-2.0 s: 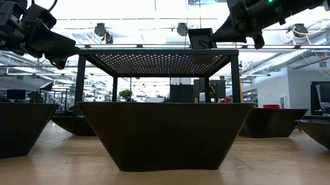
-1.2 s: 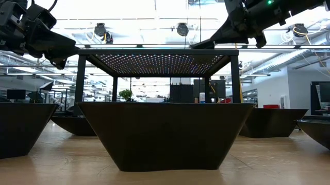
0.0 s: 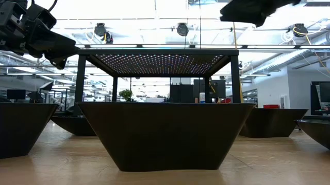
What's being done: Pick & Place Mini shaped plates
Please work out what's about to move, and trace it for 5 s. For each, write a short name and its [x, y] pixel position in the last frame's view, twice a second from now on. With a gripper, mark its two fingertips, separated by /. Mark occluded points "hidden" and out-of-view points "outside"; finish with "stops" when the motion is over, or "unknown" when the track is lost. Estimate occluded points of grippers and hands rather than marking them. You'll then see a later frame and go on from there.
black square mini plate: hidden hidden hidden hidden hidden hidden hidden hidden [281, 98] [239, 41] [206, 31]
robot's right gripper: [224, 13]/[224, 18] [290, 69]/[278, 71] [273, 101]/[262, 100] [279, 115]/[265, 113] [281, 111]/[272, 111] [279, 110]/[274, 110] [282, 114]/[274, 114] [283, 114]/[282, 114] [273, 84]/[273, 84] [231, 12]/[231, 12] [200, 30]/[200, 30]

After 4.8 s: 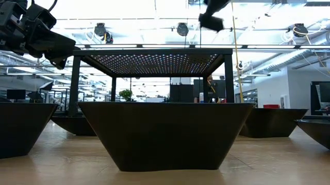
black square mini plate: [211, 23] [197, 45] [197, 48] [197, 51] [196, 51] [195, 50] [194, 48] [199, 48] [192, 45] [197, 40] [208, 41]
robot's right gripper: [208, 18]/[208, 18] [198, 39]/[198, 39] [197, 38]/[197, 38] [197, 37]/[197, 39] [191, 34]/[190, 36] [192, 51]/[190, 52] [192, 52]/[191, 52] [191, 51]/[191, 52] [191, 40]/[191, 40] [201, 39]/[201, 39] [210, 32]/[210, 32]

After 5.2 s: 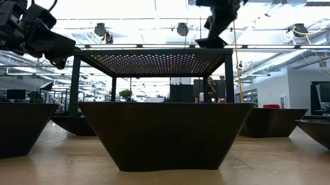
black square mini plate: [211, 44] [206, 48] [204, 53] stops
robot's right gripper: [213, 40]/[213, 40] [207, 39]/[206, 41] [209, 37]/[208, 39] [235, 73]/[240, 73] [254, 98]/[259, 97] [256, 103]/[262, 102] [259, 109]/[264, 107] [261, 111]/[266, 109] [262, 111]/[266, 110] [265, 110]/[265, 110] [257, 97]/[257, 97]

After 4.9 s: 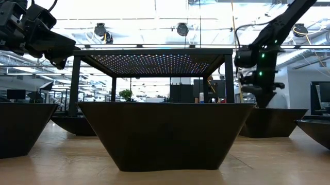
black square mini plate: hidden [233, 70] [205, 25] [203, 43] [204, 52] stops
black square mini plate: hidden hidden hidden hidden hidden hidden hidden hidden hidden [219, 94] [211, 61]
robot's right gripper: [261, 103]/[261, 103] [235, 60]/[235, 60] [216, 22]/[216, 22] [217, 35]/[217, 35] [218, 35]/[216, 35] [232, 59]/[234, 57] [235, 99]/[239, 100] [230, 108]/[235, 109] [232, 112]/[235, 112] [230, 101]/[230, 101] [216, 42]/[216, 42]

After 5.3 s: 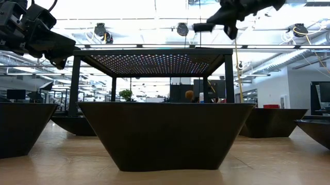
black square mini plate: [204, 28] [206, 47] [203, 48] stops
robot's right gripper: [209, 21]/[209, 21] [208, 38]/[208, 38] [205, 35]/[205, 38] [206, 29]/[206, 37] [213, 42]/[215, 47] [211, 37]/[212, 43] [210, 32]/[211, 38] [237, 71]/[239, 73] [232, 101]/[237, 104] [228, 111]/[233, 114] [233, 110]/[236, 113]

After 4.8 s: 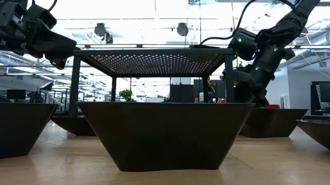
black square mini plate: hidden hidden hidden [232, 80] [222, 50] [212, 36] [205, 37] [204, 40] [206, 45] stops
robot's right gripper: [233, 111]/[237, 114] [235, 111]/[237, 113] [236, 111]/[236, 111] [238, 77]/[238, 77] [232, 45]/[232, 45] [218, 30]/[218, 30] [213, 32]/[213, 32] [213, 35]/[213, 35] [211, 25]/[214, 31] outside/[213, 2] outside

